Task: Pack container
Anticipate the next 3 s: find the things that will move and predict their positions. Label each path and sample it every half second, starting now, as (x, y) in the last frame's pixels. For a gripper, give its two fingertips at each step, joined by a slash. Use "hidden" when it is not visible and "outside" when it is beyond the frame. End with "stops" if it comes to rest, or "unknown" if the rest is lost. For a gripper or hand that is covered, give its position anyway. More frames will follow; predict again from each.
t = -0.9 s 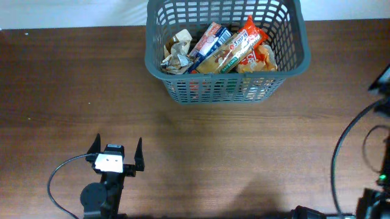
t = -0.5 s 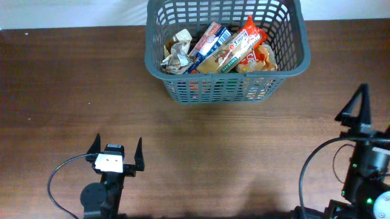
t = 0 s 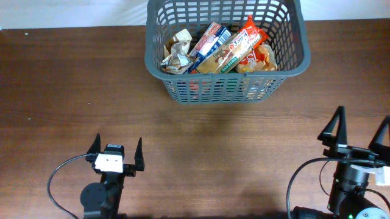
robot's right gripper: (342, 107)/(384, 115) (312, 112)/(356, 113) (301, 120)/(341, 121) (283, 125)/(318, 122) (276, 132)/(308, 129) stops

